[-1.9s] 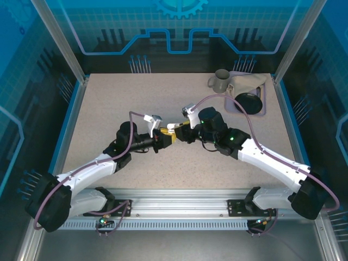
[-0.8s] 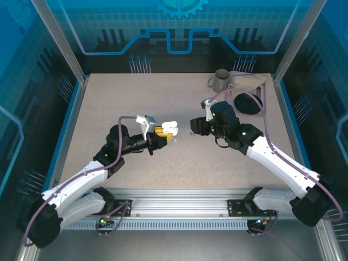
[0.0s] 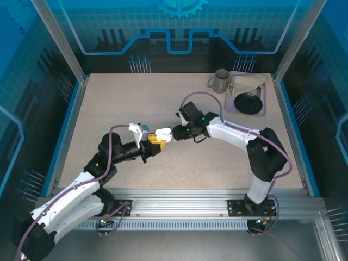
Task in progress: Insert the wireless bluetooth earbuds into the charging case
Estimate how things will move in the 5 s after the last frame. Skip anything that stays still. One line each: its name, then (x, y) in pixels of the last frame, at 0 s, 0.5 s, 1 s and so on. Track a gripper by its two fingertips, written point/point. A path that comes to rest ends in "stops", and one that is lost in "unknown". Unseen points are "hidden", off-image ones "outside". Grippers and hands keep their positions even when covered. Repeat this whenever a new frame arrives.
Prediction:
robot's right gripper: (176, 136)/(184, 134) (170, 139)/(178, 136) (171, 140)/(178, 138) (172, 142)/(179, 140) (177, 141)/(184, 138) (177, 141)/(184, 138) (176, 134)/(182, 132) (174, 129)/(177, 128) (174, 131)/(177, 130) (175, 135)/(178, 134) (170, 143)/(173, 141)

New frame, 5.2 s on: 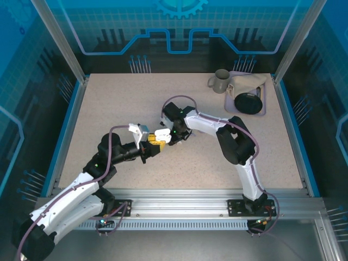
robot's right gripper: (170, 144)/(173, 142) (172, 138)/(178, 136) (176, 140)/(185, 139) (175, 141)/(184, 140) (175, 143)/(184, 142) (172, 142)/(179, 141) (172, 144)/(179, 142) (173, 143)/(177, 142) (175, 143)/(179, 142) (180, 139)/(184, 138) (184, 140)/(188, 139)

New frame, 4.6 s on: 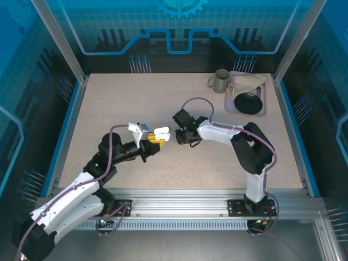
white charging case: (162, 134) (161, 135) (161, 136) (160, 136) (160, 136) (162, 141) (166, 144) (171, 142) (174, 140) stops
white earbud: (159, 136) (159, 136) (159, 137) (158, 138) (158, 138) (160, 141) (164, 143) (169, 141) (171, 139) (172, 138) hidden
white earbud: hidden hidden hidden hidden hidden hidden hidden (180, 131) (175, 136) (174, 139) hidden
robot's left gripper: (162, 138)/(164, 140) (161, 141)/(163, 143) (160, 140)/(163, 142) (160, 140)/(162, 142) (160, 140)/(162, 142) (162, 144)/(164, 146) (165, 147)/(167, 149) (171, 145)/(172, 147) (174, 142)/(176, 145) stops
robot's right gripper: (181, 139)/(185, 139) (184, 140)/(188, 140) (182, 139)/(187, 139) (182, 139)/(185, 138) (185, 139)/(187, 138) (187, 134)/(189, 133) (186, 128)/(189, 126) (182, 129)/(183, 127) (177, 133)/(178, 131) (174, 135)/(176, 133) (173, 135)/(174, 132)

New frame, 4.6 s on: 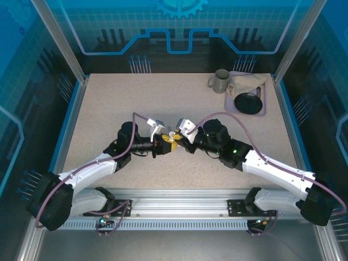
robot's right gripper: (174, 135)/(176, 133) (172, 135)/(174, 132) (172, 136)/(174, 131) (172, 136)/(174, 131) (170, 137)/(173, 130) (171, 135)/(175, 127) (182, 127)/(186, 122) (182, 130)/(185, 126) (179, 129)/(182, 125) (176, 130)/(179, 126) (174, 132)/(177, 128)

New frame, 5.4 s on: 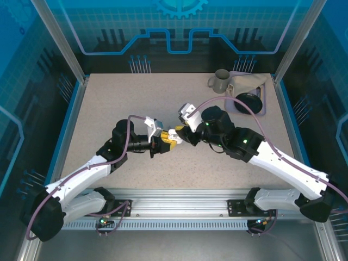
white charging case: (176, 136) (177, 138) (178, 137) (178, 138) (178, 136) (168, 129) (154, 123) (152, 123) (149, 124) stops
robot's left gripper: (175, 139)/(176, 142) (176, 140)/(177, 144) (177, 140)/(178, 143) (177, 140)/(178, 144) (178, 139)/(179, 143) (168, 124)/(170, 126) (154, 127)/(156, 126) (152, 125)/(155, 124) (149, 127)/(152, 125) (149, 125)/(152, 124) (144, 128)/(151, 125)
robot's right gripper: (178, 128)/(183, 122) (194, 120)/(200, 116) (186, 128)/(191, 124) (183, 130)/(188, 127) (184, 130)/(189, 126) (198, 123)/(205, 120) (200, 124)/(207, 121) stops

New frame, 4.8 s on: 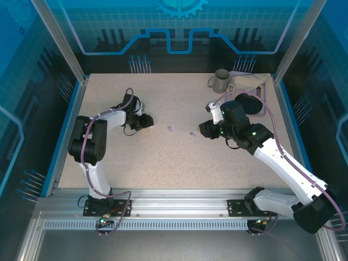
purple charging case: (202, 128) (202, 128) (202, 128) (202, 128) (202, 128) (202, 128) (203, 128) (203, 129) (206, 133) (209, 144) (193, 148)
robot's left gripper: (146, 127)/(151, 125) (140, 128)/(150, 125) (132, 120)/(143, 117) (129, 121)/(141, 118) (146, 133)/(159, 133) (143, 136)/(156, 136) (143, 138)/(156, 137) (142, 138)/(155, 137) (142, 139)/(155, 138) (145, 141)/(157, 140) (148, 148)/(160, 146)
robot's right gripper: (201, 126)/(208, 123) (202, 126)/(209, 123) (205, 126)/(213, 123) (204, 130)/(214, 128) (198, 130)/(209, 129) (197, 128)/(209, 126) (197, 130)/(208, 128) (197, 130)/(206, 128) (200, 132)/(209, 131) (204, 144)/(213, 142) (188, 149)/(197, 146)

